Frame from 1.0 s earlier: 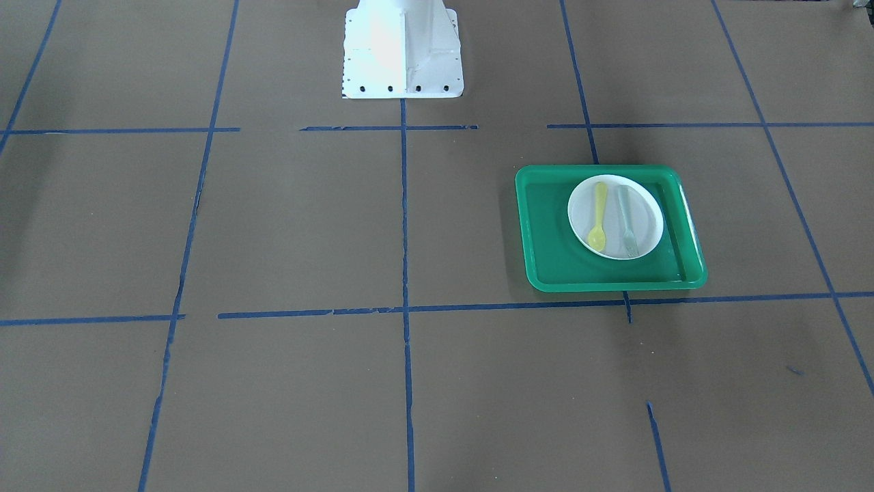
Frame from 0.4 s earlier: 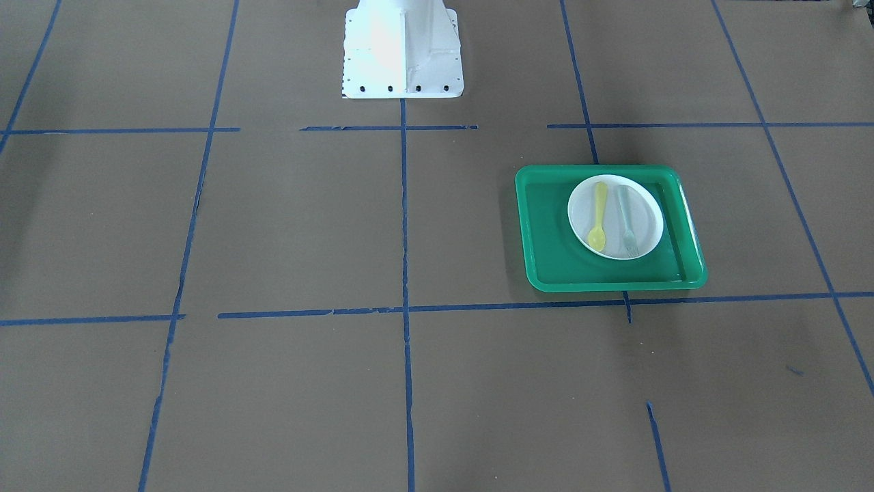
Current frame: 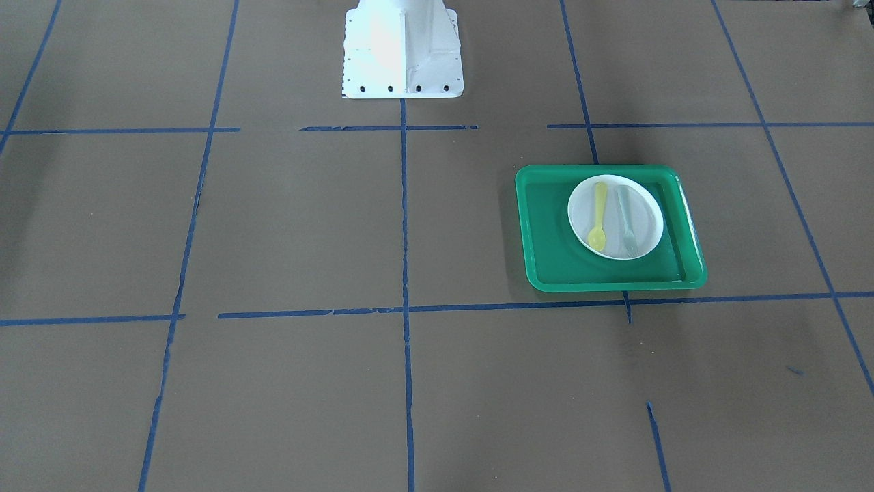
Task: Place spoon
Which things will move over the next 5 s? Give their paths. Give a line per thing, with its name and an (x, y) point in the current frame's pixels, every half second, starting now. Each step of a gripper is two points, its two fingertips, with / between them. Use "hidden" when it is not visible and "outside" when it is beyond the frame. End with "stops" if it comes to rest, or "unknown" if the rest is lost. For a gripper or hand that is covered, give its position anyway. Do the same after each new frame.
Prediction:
yellow plastic spoon: (598, 219) (598, 219) (598, 219) (598, 219) (598, 219) (598, 219) (598, 219) (599, 218) (599, 217) (597, 214) (585, 205)
black robot gripper: outside outside outside (643, 227)/(661, 227) (617, 220)/(635, 220) (605, 218)/(622, 218) (597, 216)/(614, 216) (595, 216)/(610, 216) (595, 215)/(607, 215) (593, 212)/(602, 212) (581, 203)/(591, 203)

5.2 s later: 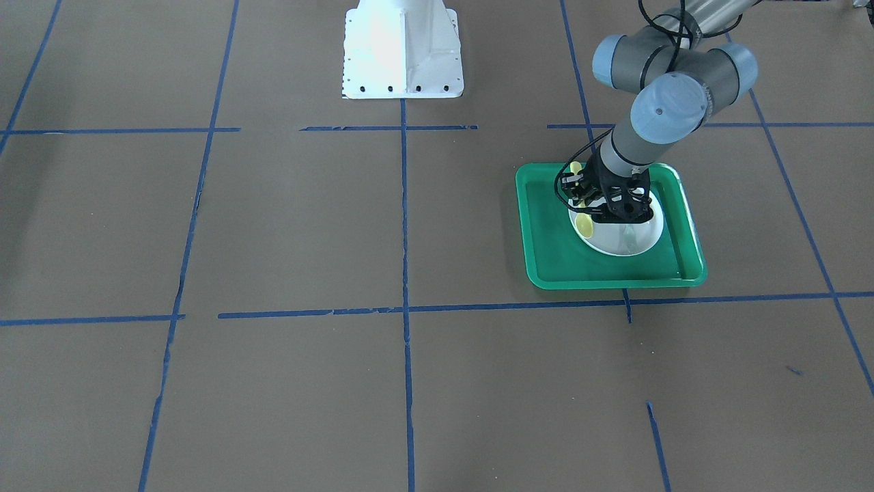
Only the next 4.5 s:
yellow plastic spoon: (580, 201) (565, 217) (554, 229) stops
black robot gripper: (576, 200)/(586, 200) (561, 217)/(571, 217) (556, 229)/(567, 229) (573, 232)/(589, 232) (745, 243)/(762, 243) outside outside outside outside outside

